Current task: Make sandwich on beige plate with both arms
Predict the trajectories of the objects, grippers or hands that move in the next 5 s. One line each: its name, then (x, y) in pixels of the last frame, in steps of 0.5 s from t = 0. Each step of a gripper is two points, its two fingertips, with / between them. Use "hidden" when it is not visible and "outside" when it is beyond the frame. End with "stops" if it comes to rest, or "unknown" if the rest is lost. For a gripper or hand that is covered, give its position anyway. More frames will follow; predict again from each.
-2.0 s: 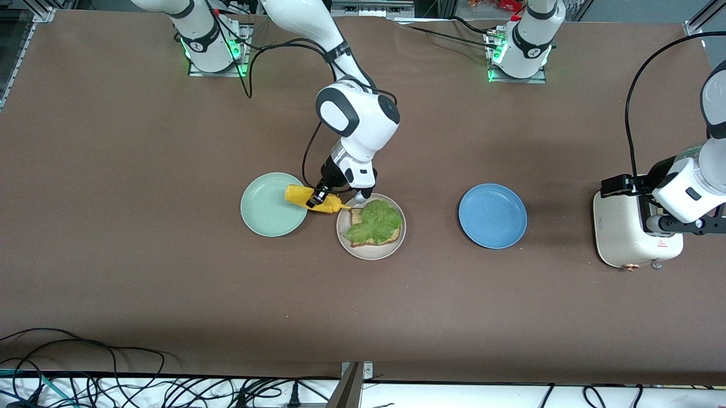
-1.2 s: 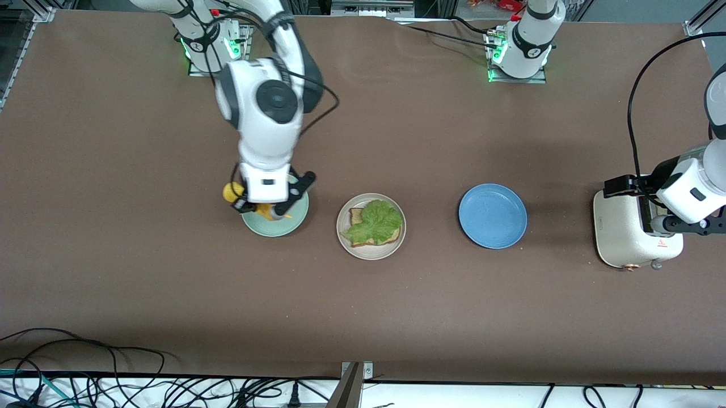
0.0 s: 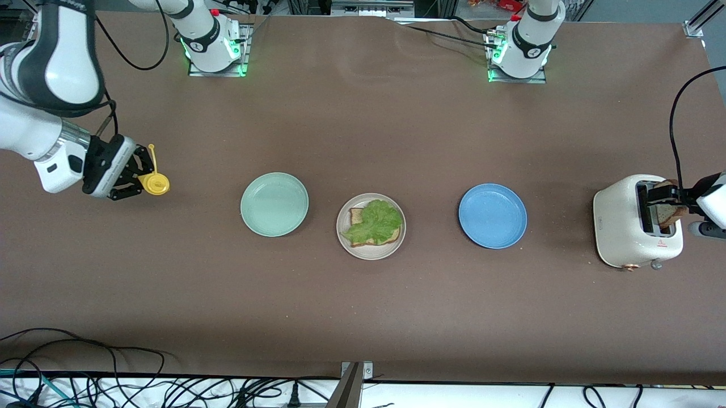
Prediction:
yellow mustard bottle: (153, 181) (155, 171) (147, 167) (149, 169) (157, 170) (164, 171) (162, 174) (152, 180) (144, 182) (138, 181) (142, 174)
slice of toast: (668, 206) (670, 204) (670, 204) (659, 201) (625, 196) (591, 191) (529, 188) (447, 186) (390, 189) (370, 198) (367, 207)
robot's left gripper: (648, 202)/(688, 209) (659, 200)/(699, 208) (660, 199)/(687, 204) (673, 202)/(679, 203) (687, 198)/(691, 199) (624, 188)/(627, 190) (518, 179)/(520, 181) (432, 180)/(434, 181) (395, 192)/(397, 192) (374, 196)/(376, 197) (369, 202)/(371, 202)
robot's right gripper: (160, 187)/(161, 186) (166, 178)/(166, 177) (155, 174)/(156, 173) (157, 176)/(158, 175) (160, 177)/(161, 176) (171, 177)/(171, 176) (174, 179)/(175, 178) (166, 186)/(167, 185) (149, 188)/(150, 187) (146, 187)/(146, 186) (146, 175)/(147, 174)

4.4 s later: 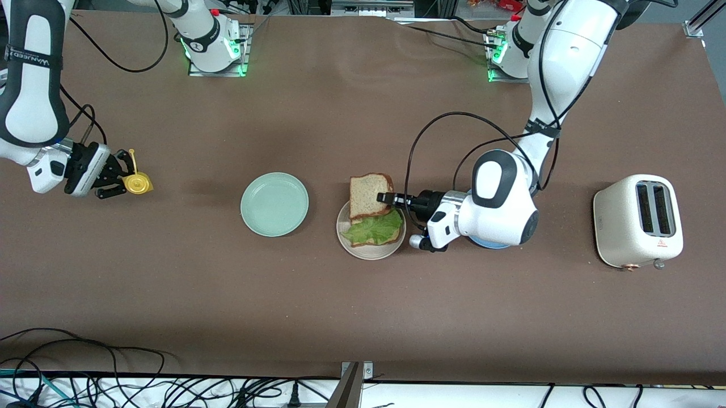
yellow mustard bottle: (137, 182) (141, 176) (145, 170) (148, 166) (147, 173) (153, 186) stops
slice of toast: (371, 195) (368, 204) (365, 213) stops
robot's left gripper: (378, 196)/(380, 197) (371, 200)/(373, 200) (370, 212)/(373, 212) (371, 221)/(379, 221) (390, 236)/(409, 236) (422, 240)/(444, 245) (477, 236)/(503, 244) (518, 217)/(550, 228) (574, 205)/(610, 214) (598, 195)/(638, 203) (591, 165)/(633, 173)
robot's right gripper: (146, 187)/(147, 186) (145, 179)/(145, 178) (152, 173)/(152, 172) (157, 168)/(157, 168) (155, 177)/(155, 176) (161, 190)/(162, 189) (166, 194)/(167, 193) (170, 194)/(170, 193) (168, 198)/(172, 189) (162, 204)/(172, 182) (146, 203)/(159, 176)

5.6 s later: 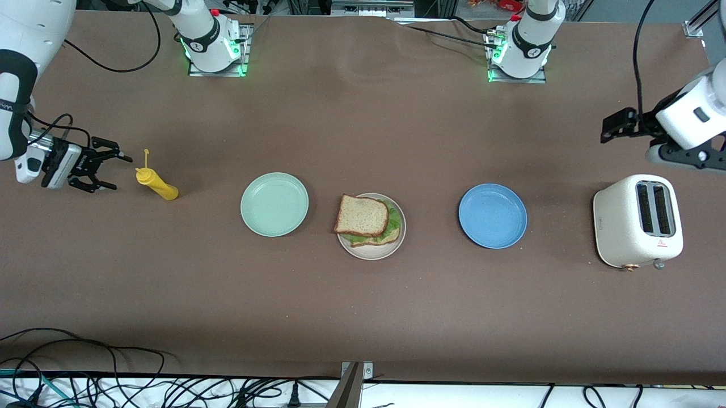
robot's left gripper: (603, 139)/(647, 147) (612, 129)/(658, 136) (616, 133)/(661, 139) (616, 134)/(661, 139) (617, 134)/(663, 139) (613, 135)/(659, 141) (609, 140)/(655, 145) (609, 142)/(654, 147) (608, 143)/(653, 148) (610, 150)/(655, 156) (611, 156)/(657, 161)
robot's right gripper: (117, 186)/(131, 161) (93, 169)/(110, 151) (73, 164)/(96, 158) (68, 156)/(97, 163) (53, 139)/(85, 152) (35, 116)/(72, 130) (39, 111)/(79, 125) (11, 100)/(58, 112) (16, 109)/(64, 120) (33, 125)/(77, 135) (56, 145)/(96, 154)

